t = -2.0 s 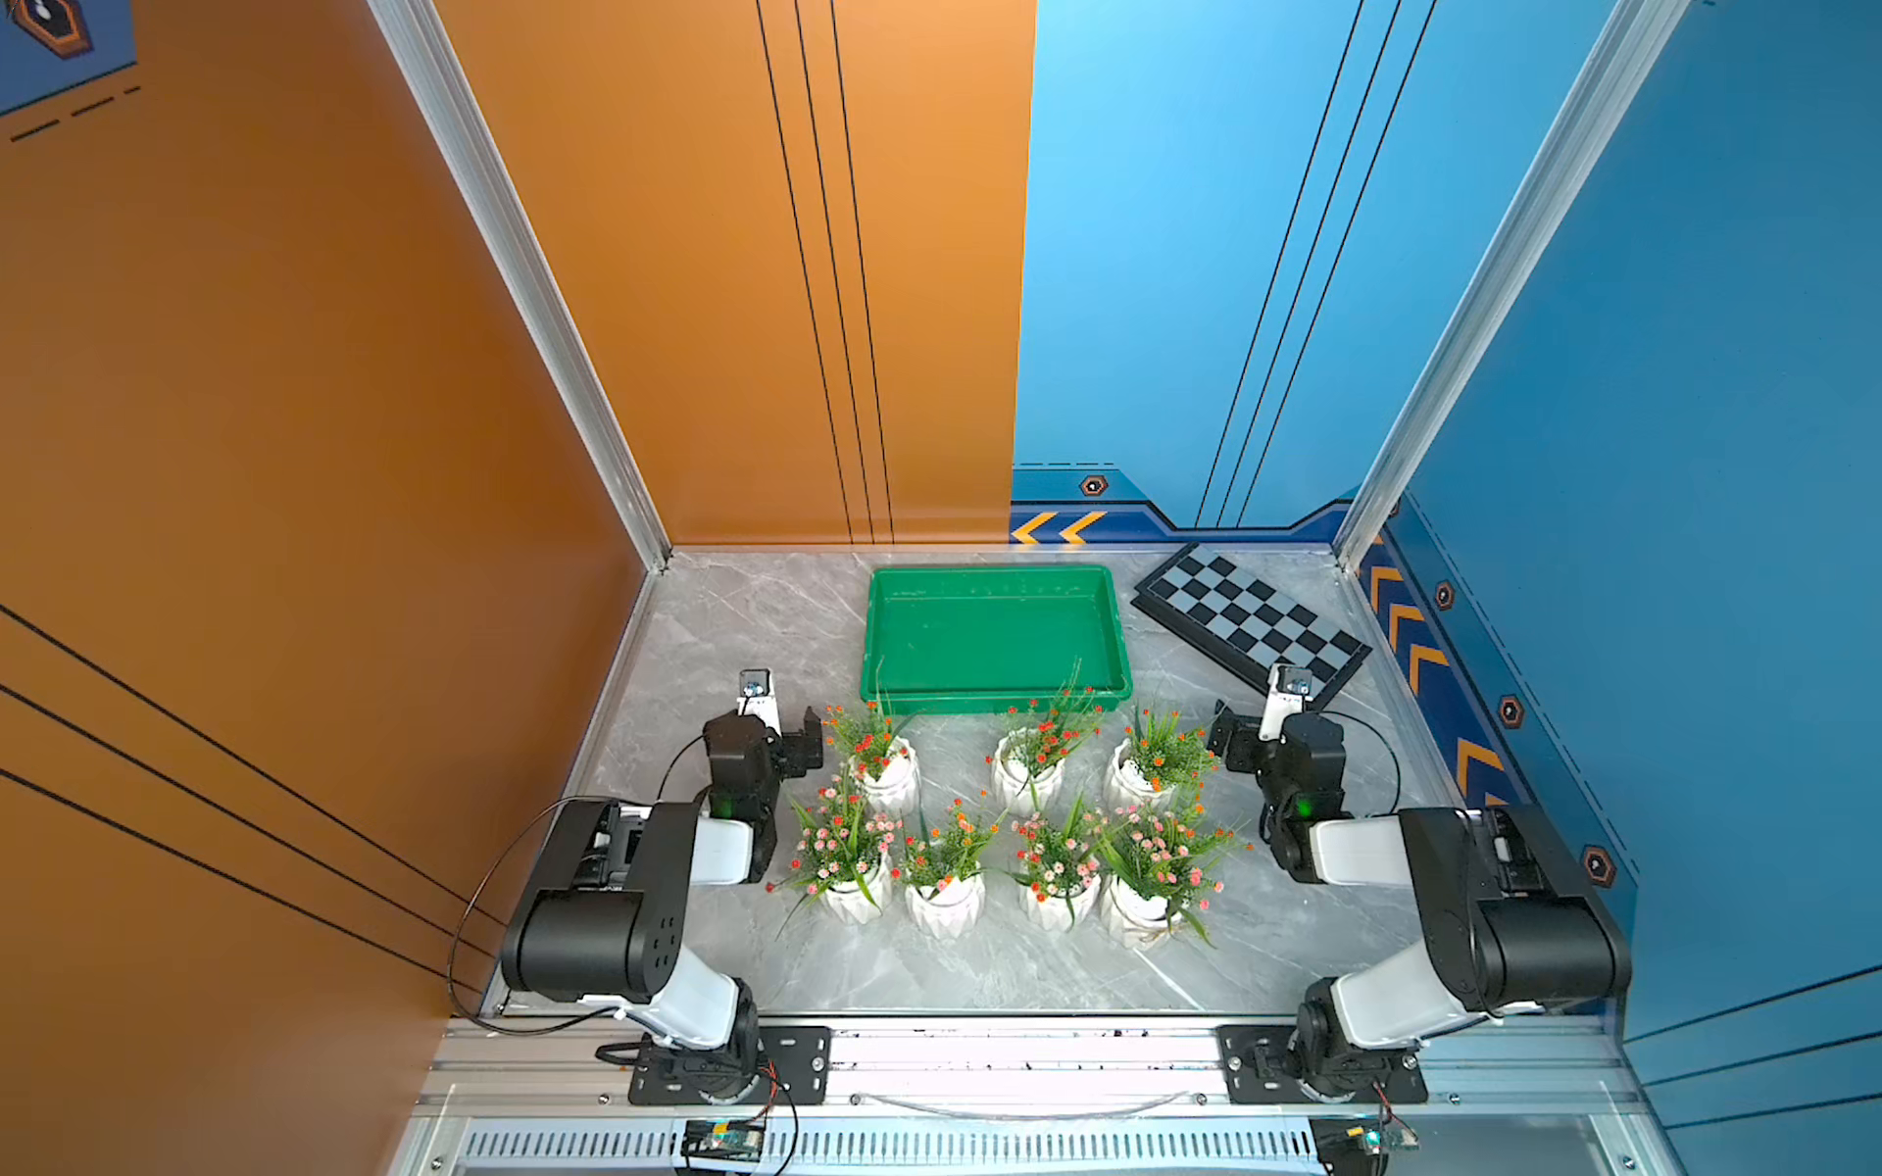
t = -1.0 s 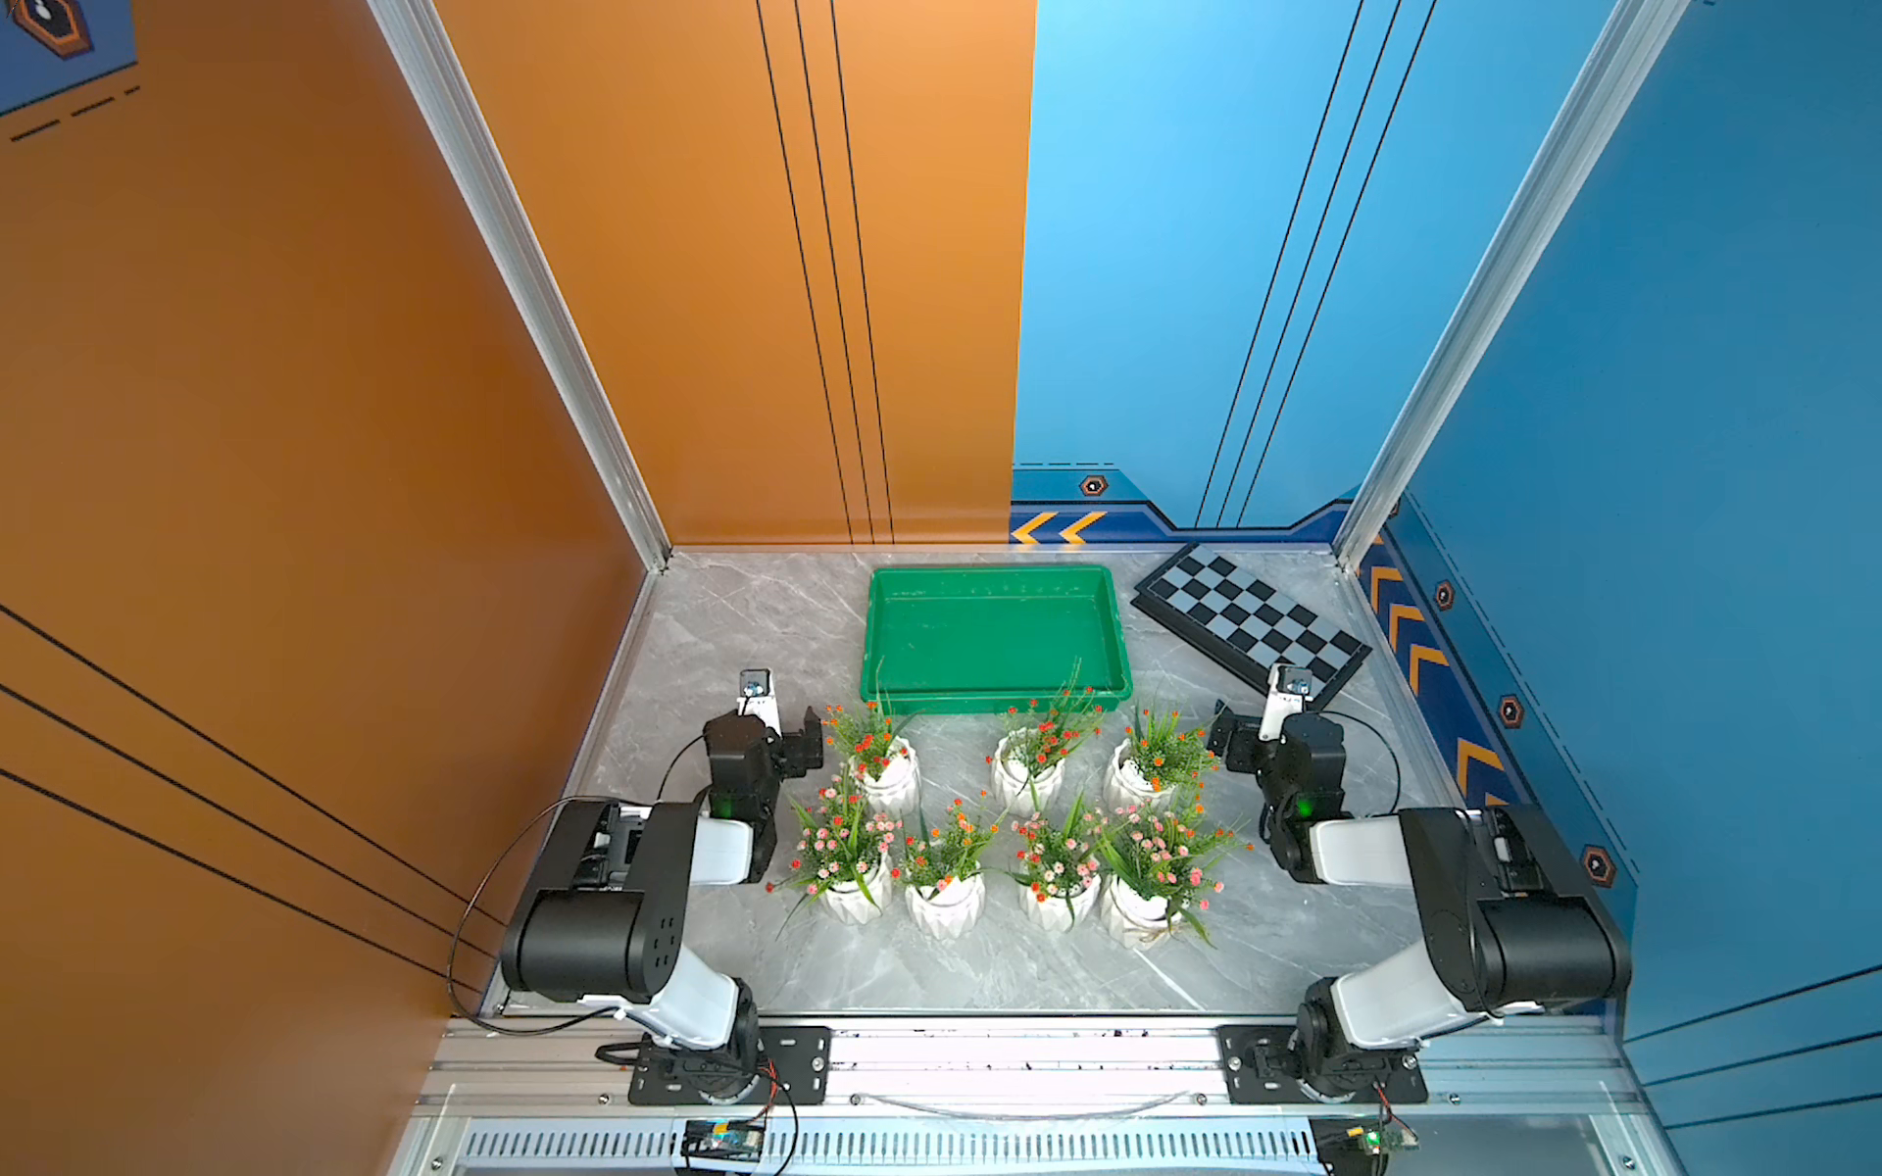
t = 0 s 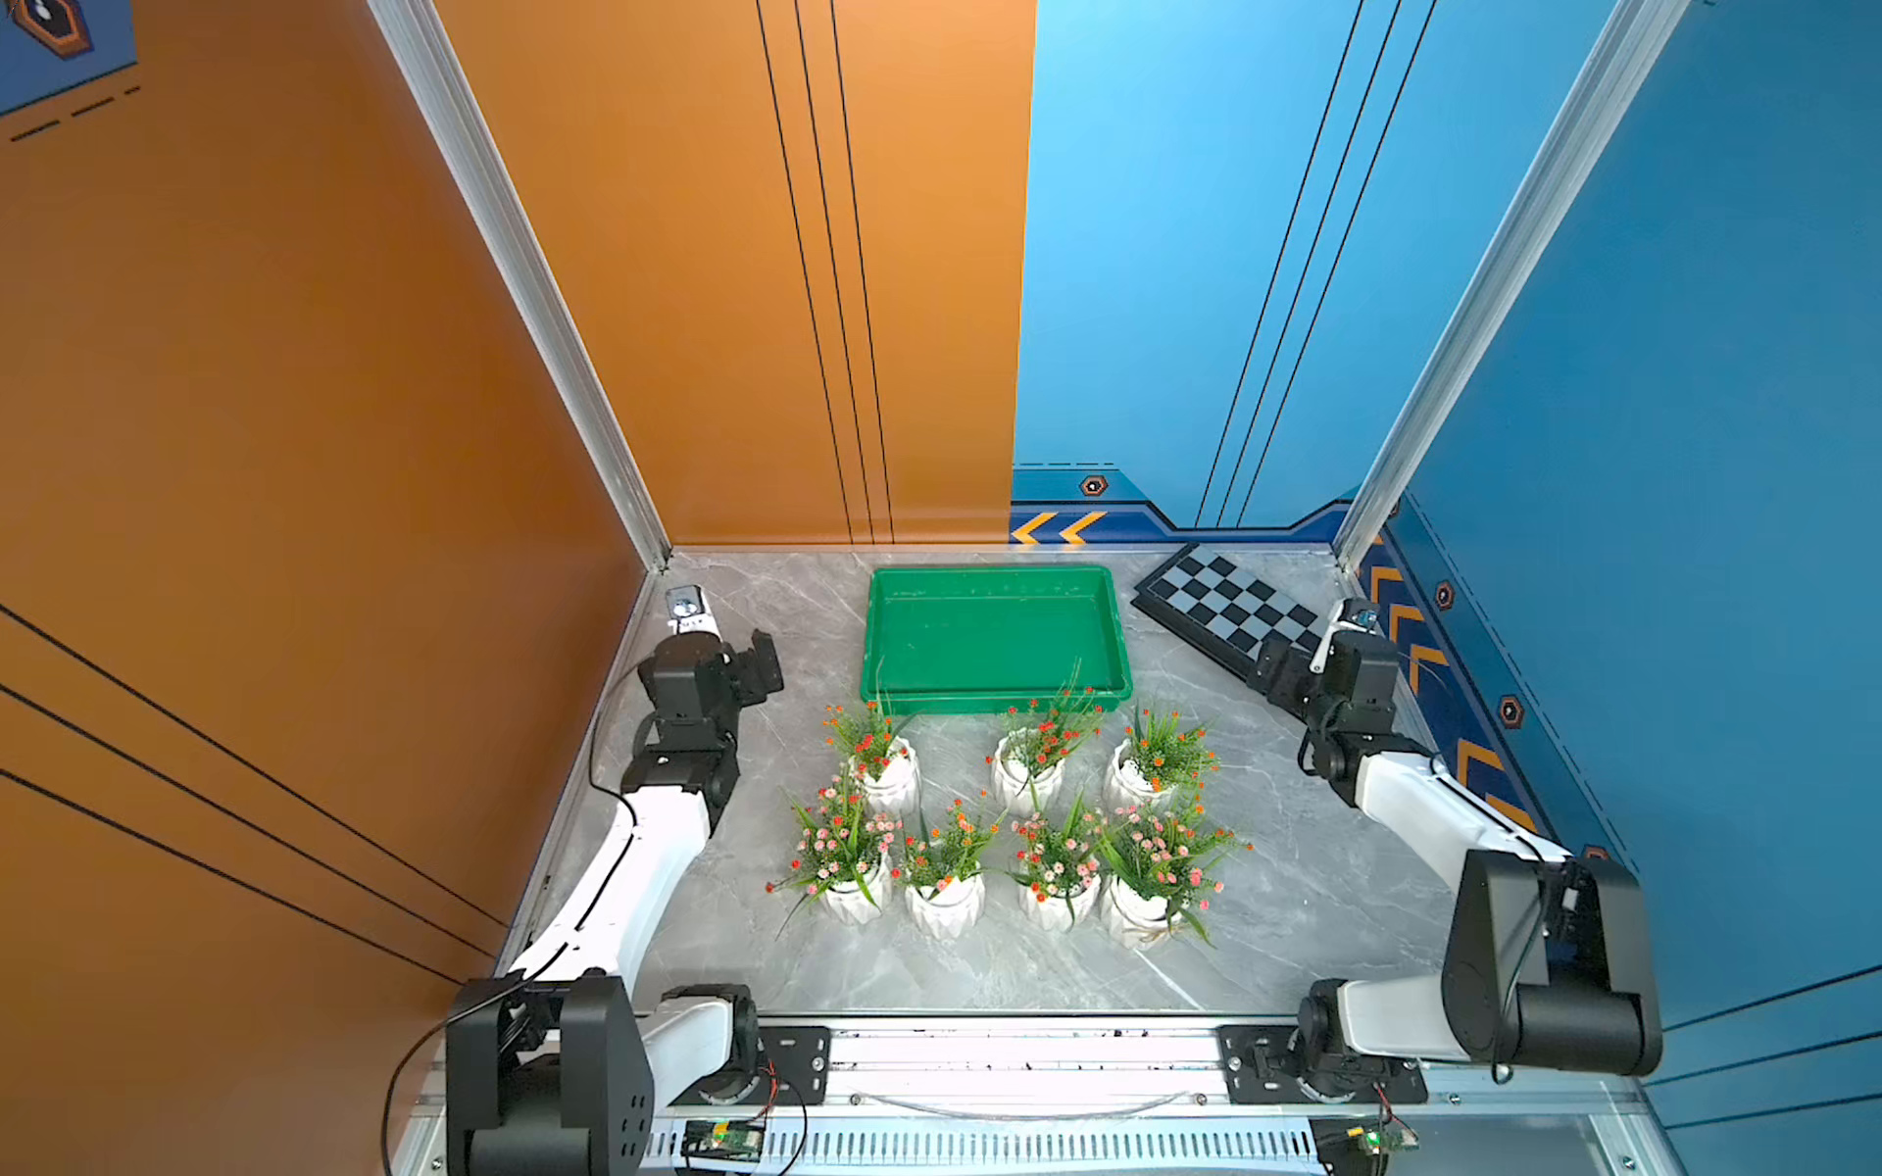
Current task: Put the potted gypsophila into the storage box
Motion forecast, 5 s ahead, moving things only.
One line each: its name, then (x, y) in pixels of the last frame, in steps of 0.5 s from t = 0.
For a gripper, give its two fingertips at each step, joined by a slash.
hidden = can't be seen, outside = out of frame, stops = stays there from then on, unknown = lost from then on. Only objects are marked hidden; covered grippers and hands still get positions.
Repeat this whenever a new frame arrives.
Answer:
robot's left gripper: (679, 653)/(758, 636) (677, 705)/(755, 680) (689, 736)/(766, 711) (700, 740)/(776, 715) (702, 740)/(778, 716) stops
robot's right gripper: (1262, 649)/(1333, 673) (1285, 701)/(1356, 739) (1230, 767)/(1293, 788) (1175, 783)/(1227, 792) (1158, 766)/(1207, 776) (1141, 765)/(1183, 773) (1136, 767)/(1160, 771) (1147, 760)/(1154, 761) (1161, 758)/(1168, 760) (1174, 759)/(1180, 761) (1185, 731)/(1191, 733)

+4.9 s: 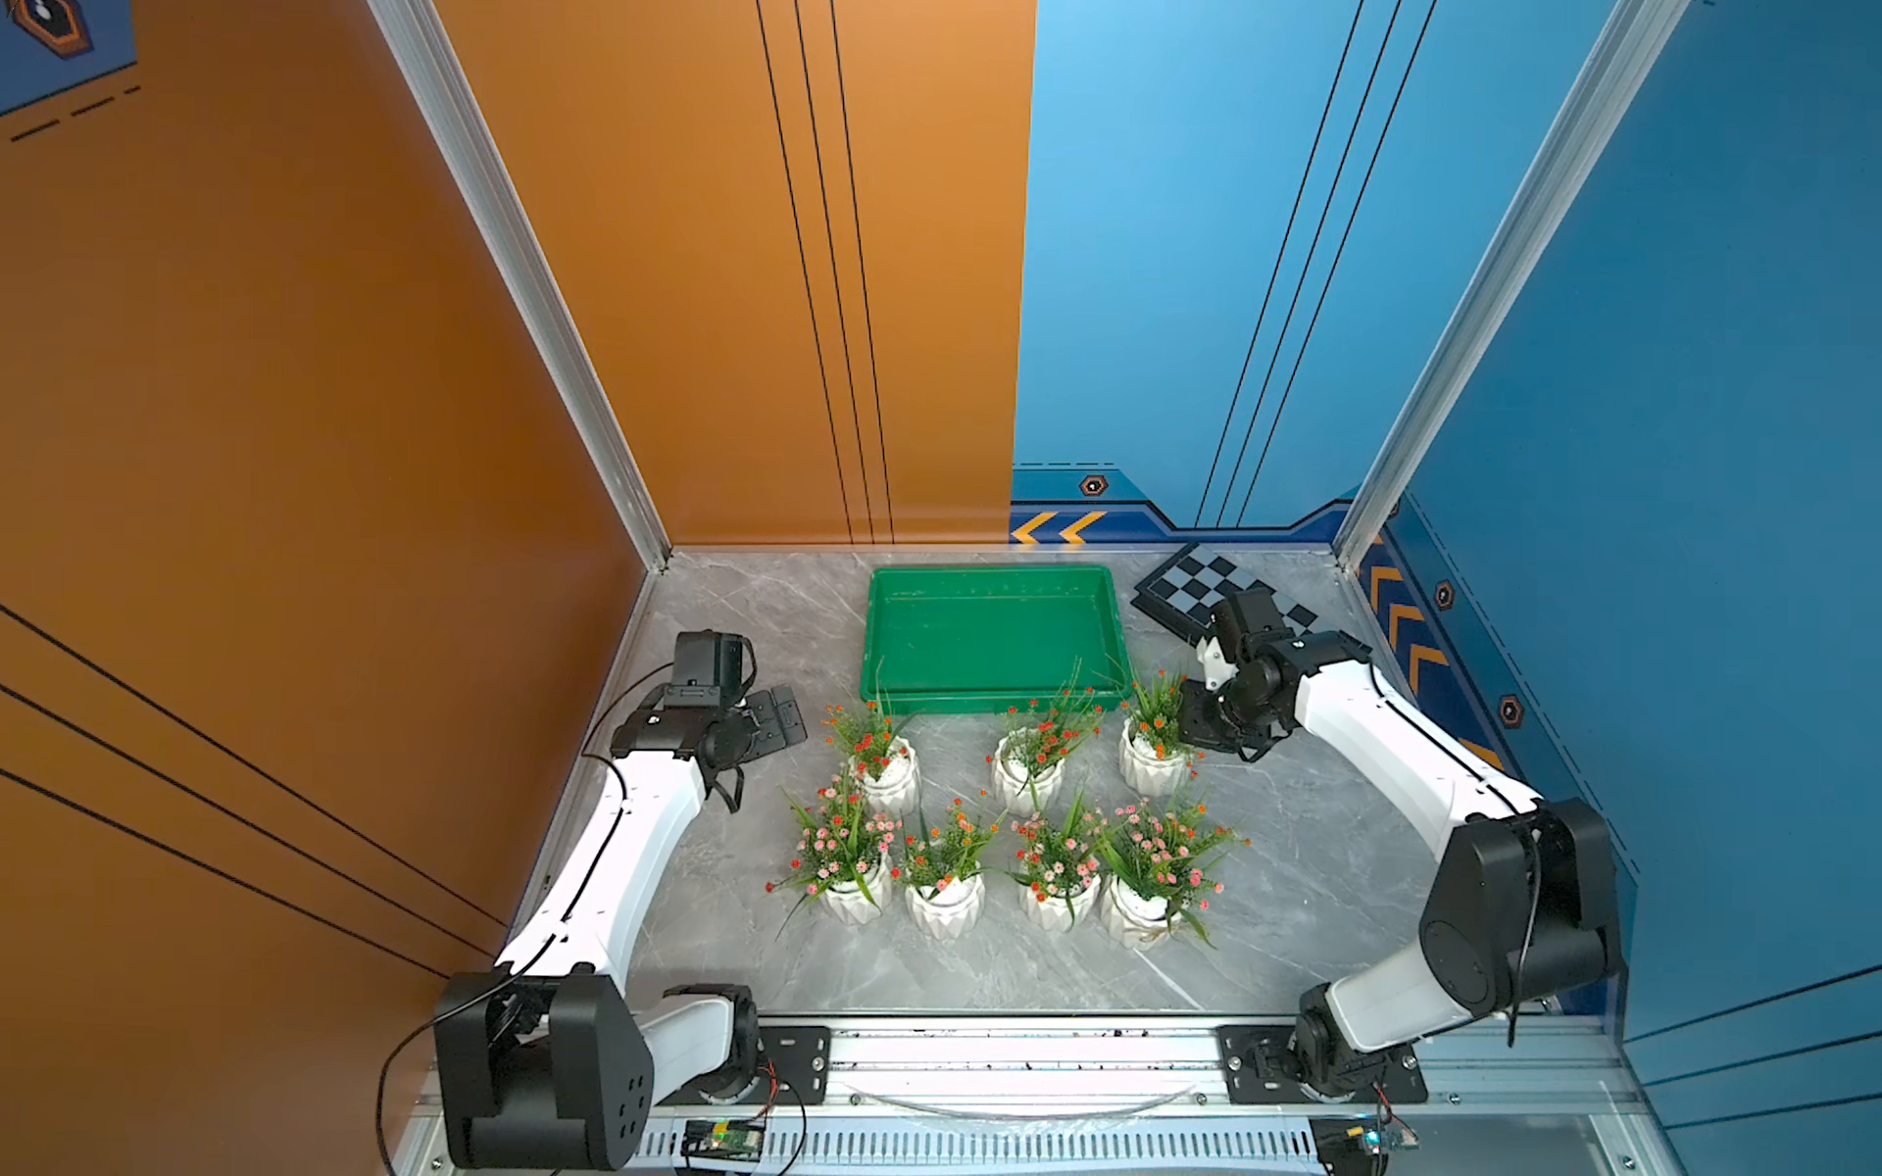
orange gypsophila in white pot: (1159, 744) (1159, 706) (1115, 638) (1079, 638) (1085, 635) stops
robot's left gripper: (718, 745)/(791, 718) (716, 731)/(790, 704) (715, 714)/(789, 686) (715, 715)/(789, 688) (714, 717)/(789, 690) (714, 719)/(788, 691) (707, 722)/(781, 693) (701, 758)/(765, 723) (767, 786)/(826, 764) (806, 786)/(856, 771) (826, 780)/(856, 771)
robot's right gripper: (1183, 737)/(1190, 739) (1185, 702)/(1192, 704) (1137, 625)/(1143, 626) (1103, 631)/(1108, 632) (1108, 631)/(1114, 633) (1109, 654)/(1114, 655) (1107, 660)/(1125, 665) (1136, 630)/(1191, 647) (1174, 679)/(1231, 699) (1175, 701)/(1233, 720) (1175, 707)/(1232, 727)

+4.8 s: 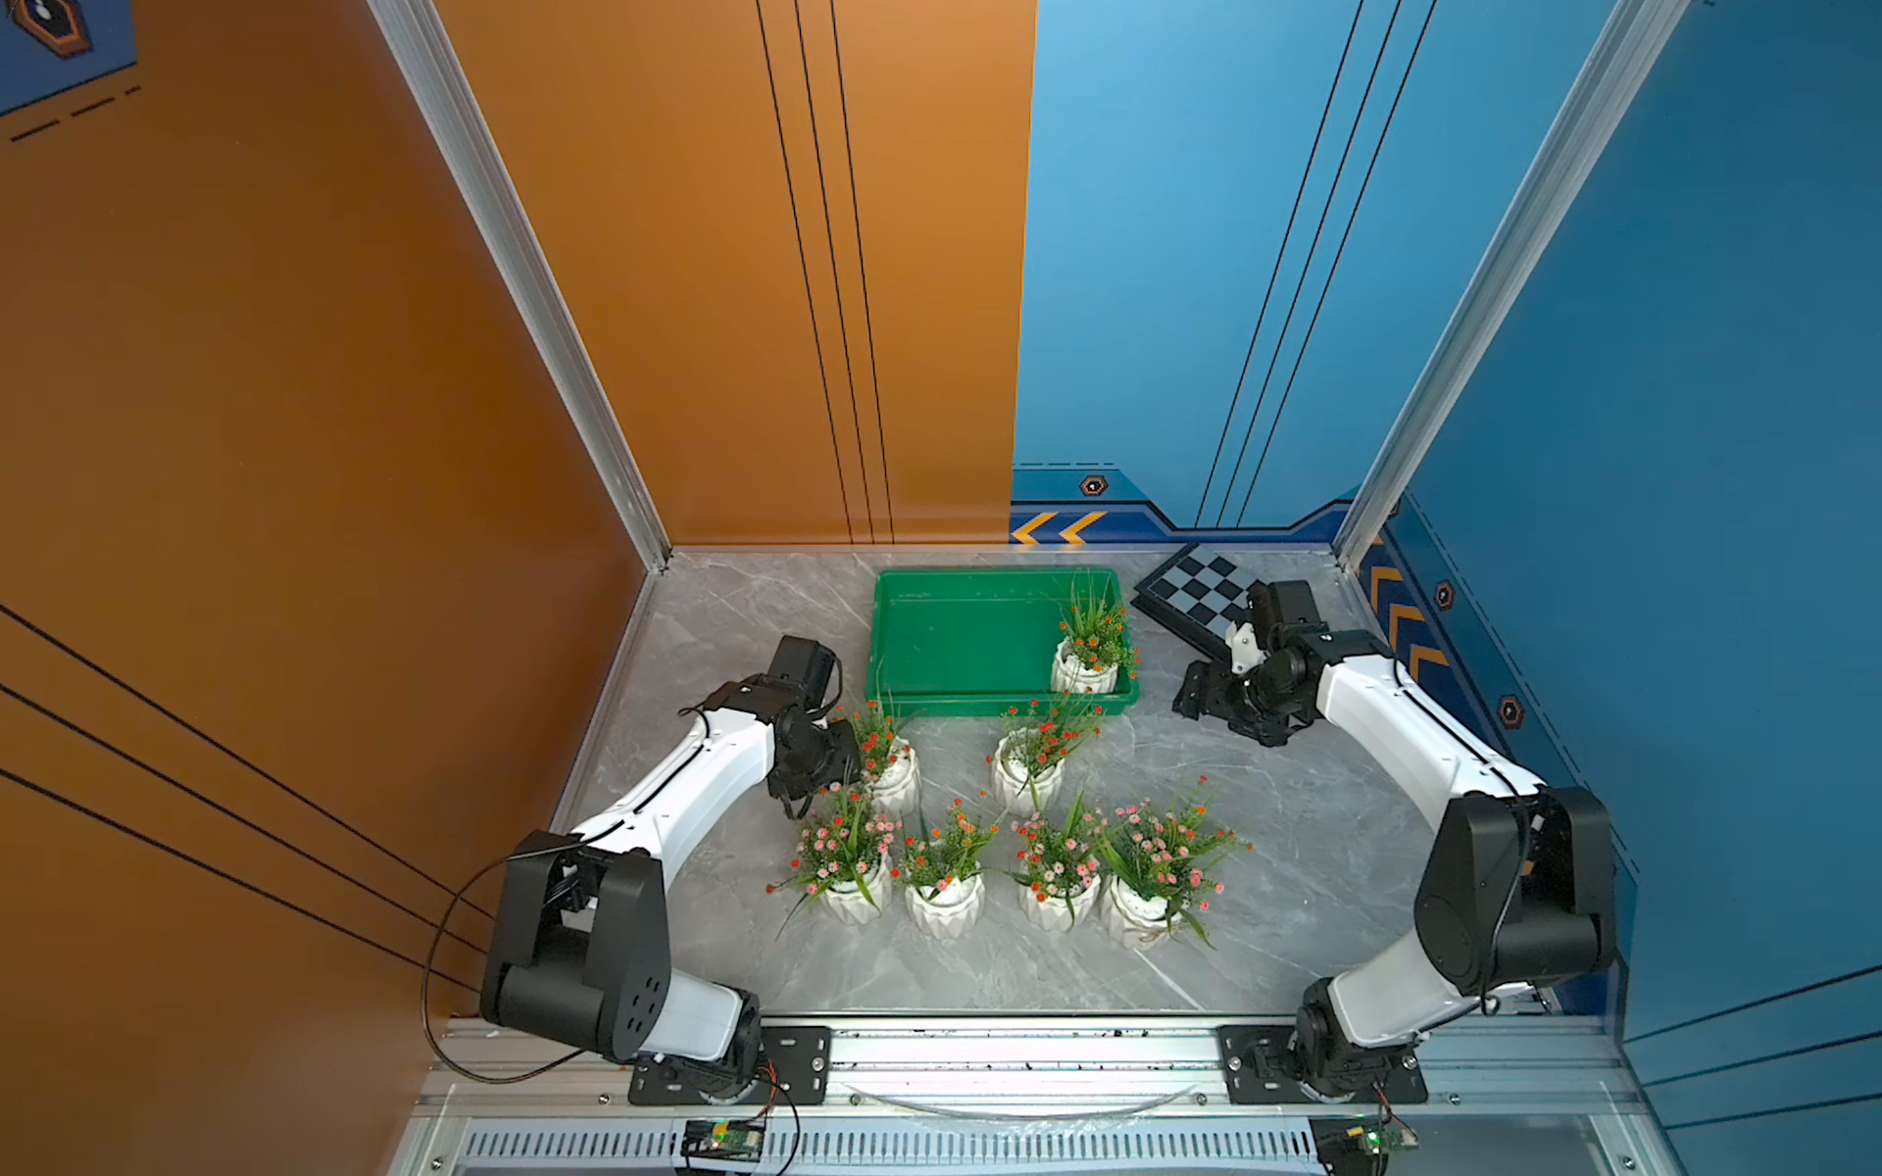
orange gypsophila in white pot: (882, 761) (880, 761) (877, 761) (872, 760) (870, 755) (869, 744) (867, 726) (878, 690) (898, 644) (908, 641) (914, 646)
robot's left gripper: (818, 783)/(857, 772) (840, 775)/(854, 771) (845, 771)/(848, 770) (839, 765)/(843, 764) (836, 761)/(840, 761) (835, 752)/(839, 751) (832, 735)/(837, 734) (838, 701)/(842, 700) (866, 643)/(870, 642) (883, 639)/(887, 638) (886, 650)/(890, 649)

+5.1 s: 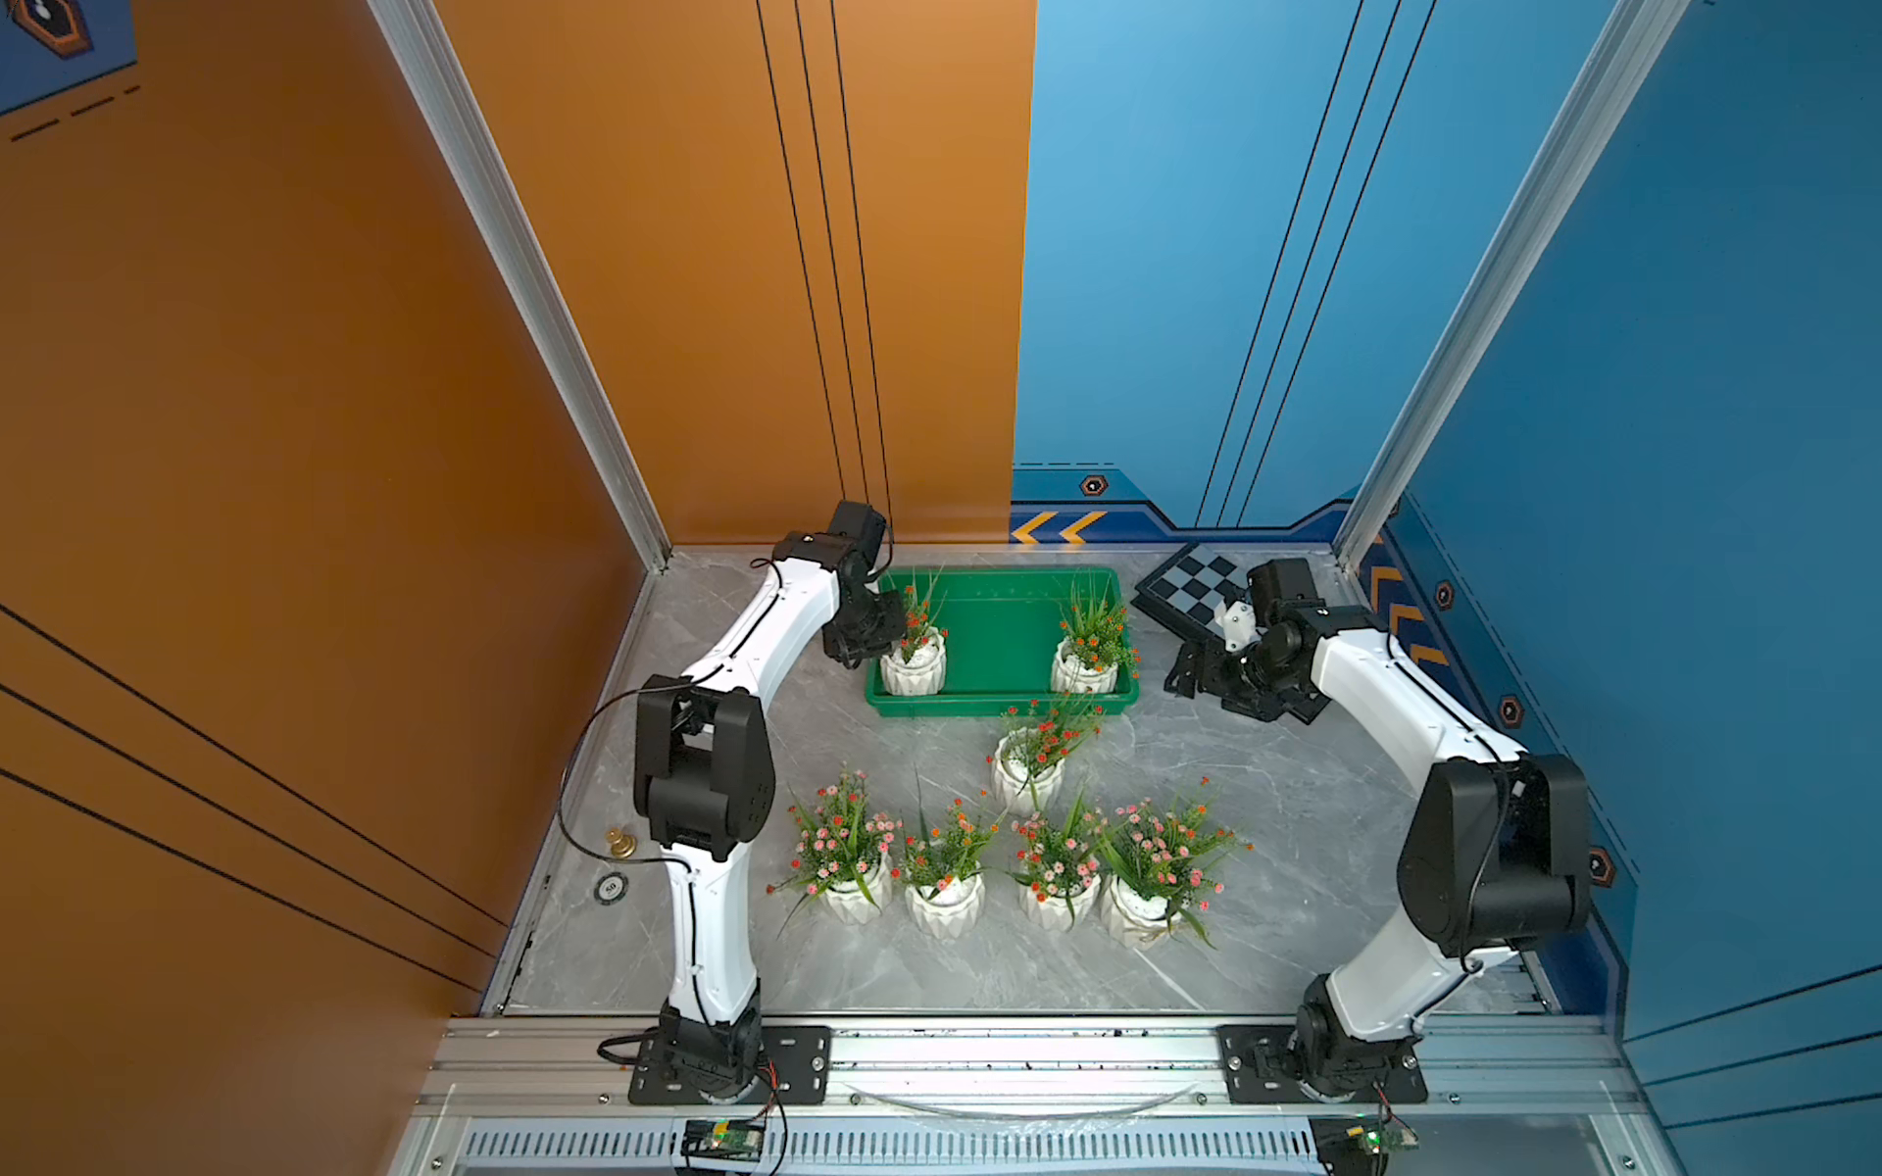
robot's left gripper: (886, 651)/(890, 650) (889, 658)/(892, 658) (888, 667)/(892, 666) (868, 673)/(892, 666) (804, 662)/(872, 643) (774, 709)/(846, 683) (769, 718)/(841, 692) stops
robot's right gripper: (1166, 686)/(1220, 704) (1166, 693)/(1220, 710) (1166, 698)/(1220, 716) (1167, 699)/(1221, 716) (1148, 711)/(1206, 721) (1096, 769)/(1154, 773) (1053, 753)/(1106, 753) (1042, 767)/(1083, 766) (1049, 760)/(1070, 759) stops

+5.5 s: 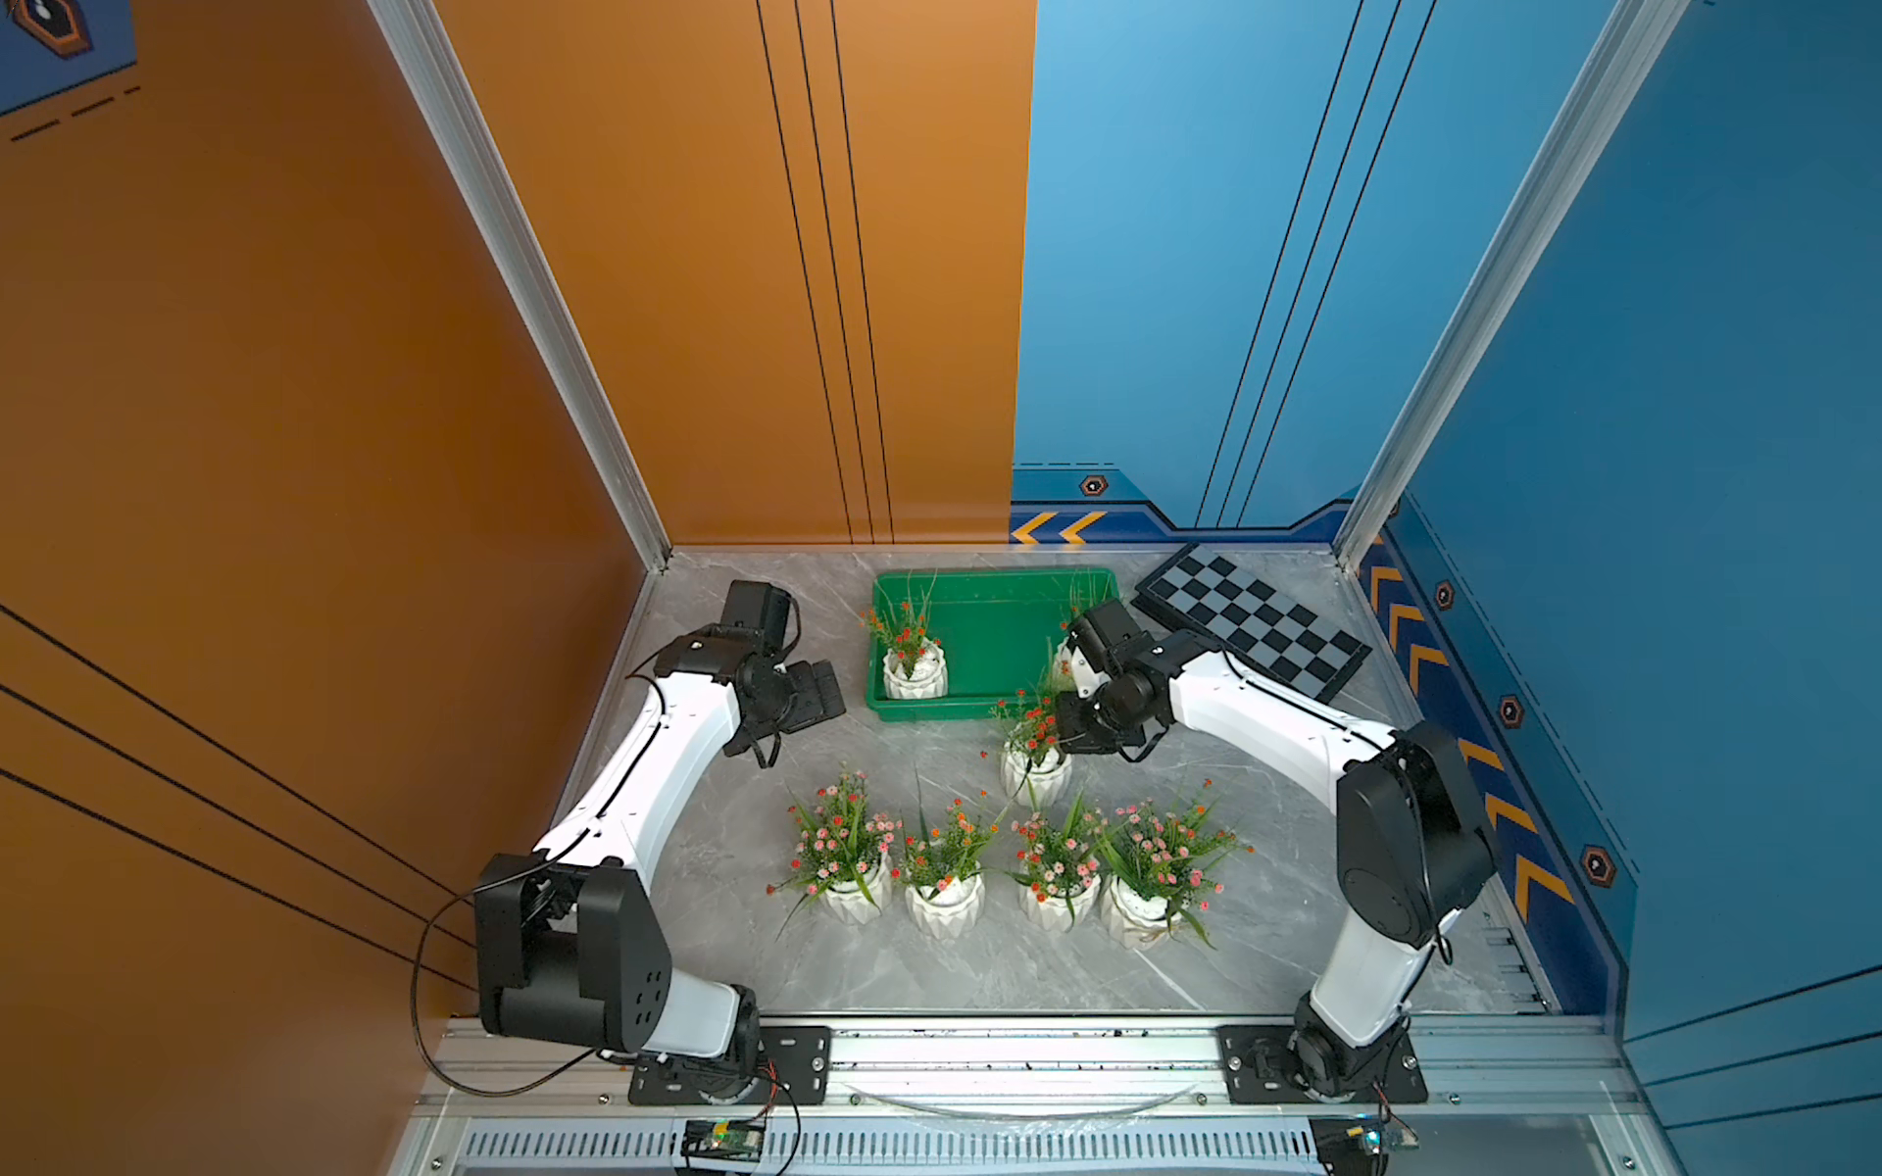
red gypsophila in white pot: (1035, 750) (1027, 710) (1018, 670) (1014, 641) (1023, 650) stops
robot's left gripper: (761, 731)/(832, 704) (761, 735)/(832, 707) (758, 734)/(830, 706) (752, 732)/(823, 704) (751, 732)/(822, 703) (754, 735)/(825, 706) (755, 736)/(826, 707) (756, 736)/(826, 708) (732, 737)/(803, 702) (696, 840)/(770, 793) (695, 898)/(773, 847)
robot's right gripper: (1063, 745)/(1069, 745) (1056, 725)/(1062, 725) (1044, 641)/(1049, 642) (1041, 632)/(1047, 633) (1050, 642)/(1055, 643) (1055, 650)/(1061, 651) (1050, 658)/(1058, 658) (1041, 657)/(1062, 657) (1045, 635)/(1073, 635) (1041, 652)/(1107, 650) (1085, 682)/(1152, 682)

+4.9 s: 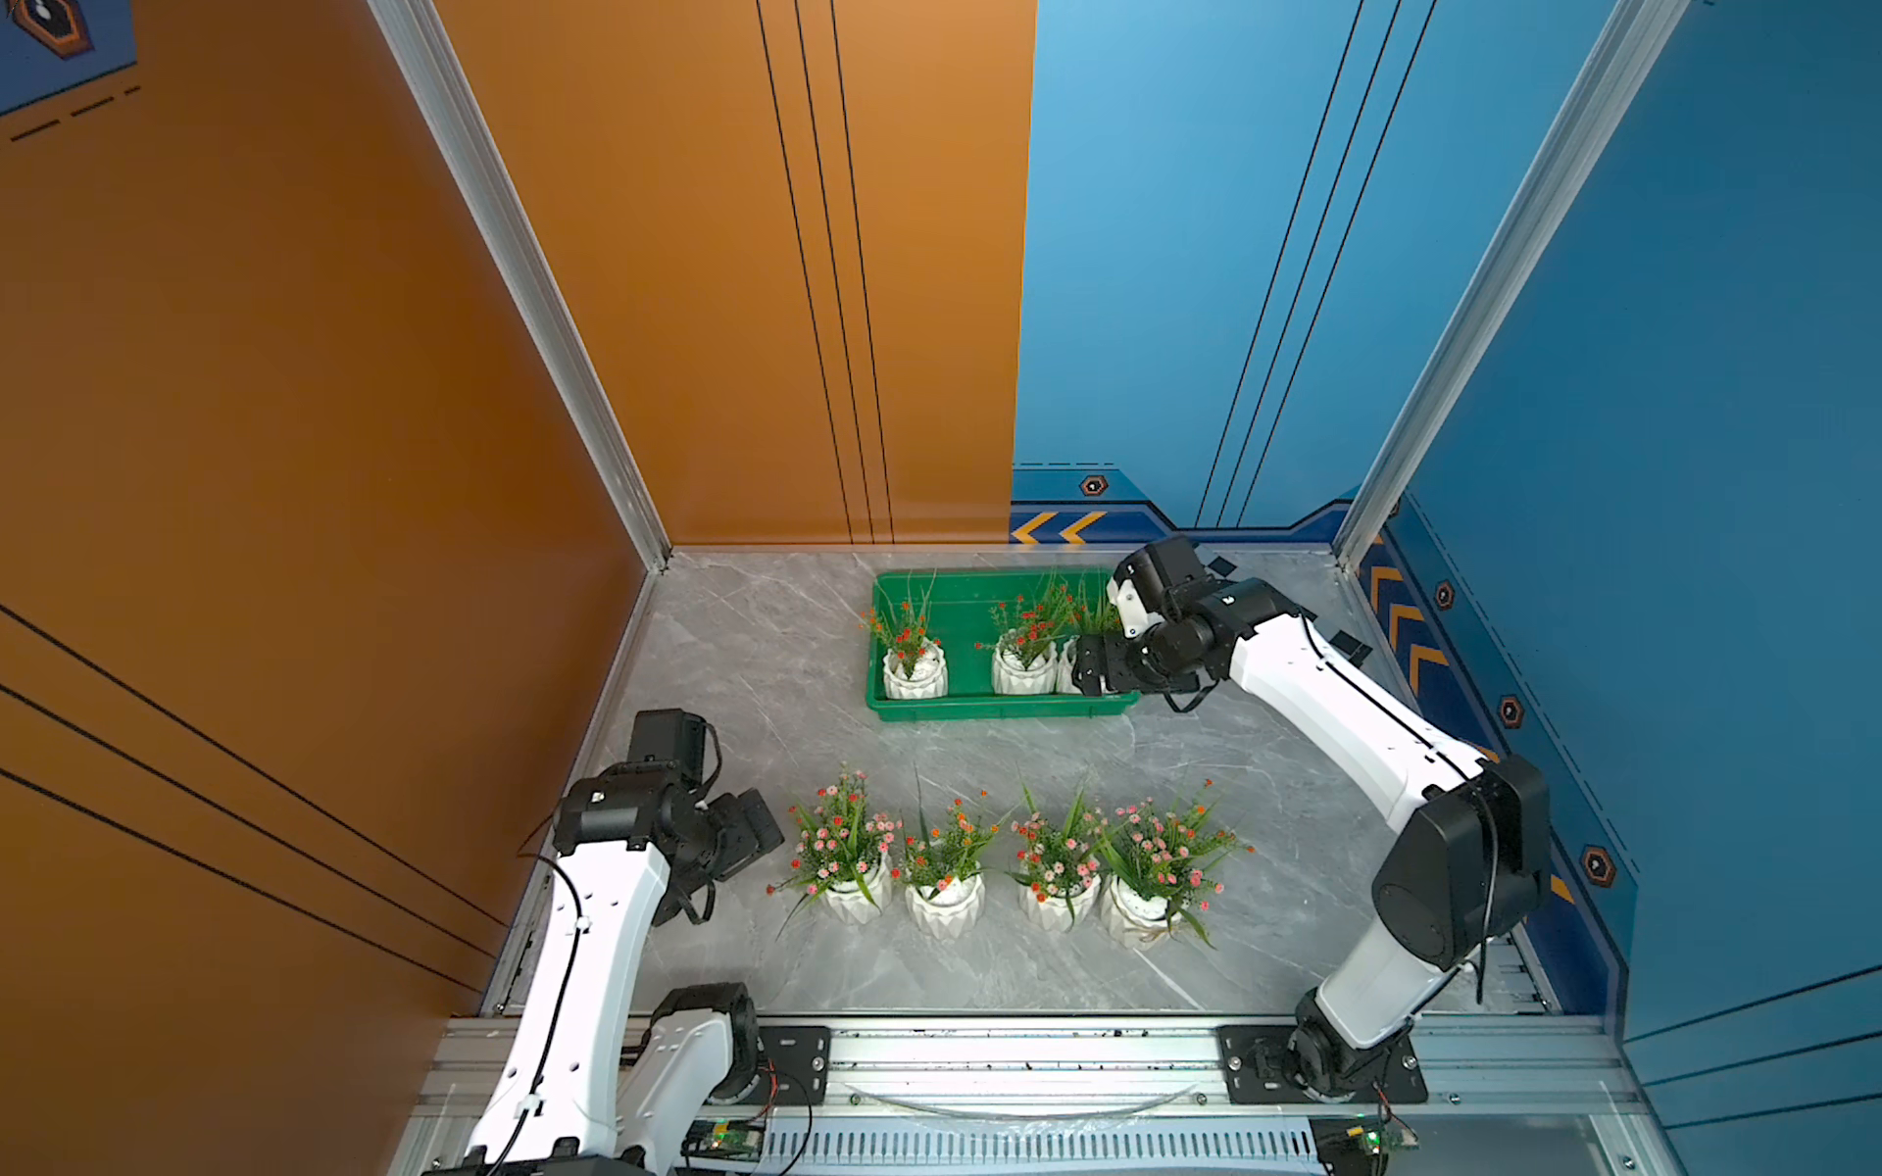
pink gypsophila in white pot: (844, 856) (845, 856) (848, 856) (850, 856) (852, 854) (852, 849) (851, 844) (845, 826) (830, 780) (818, 713) (818, 650)
robot's left gripper: (692, 892)/(769, 841) (727, 913)/(803, 875) (750, 903)/(812, 875) (774, 887)/(817, 867) (792, 882)/(826, 867) (809, 874)/(822, 868) (813, 871)/(819, 868) (810, 849)/(816, 846) (797, 797)/(804, 795) (771, 731)/(777, 728) (783, 637)/(789, 635)

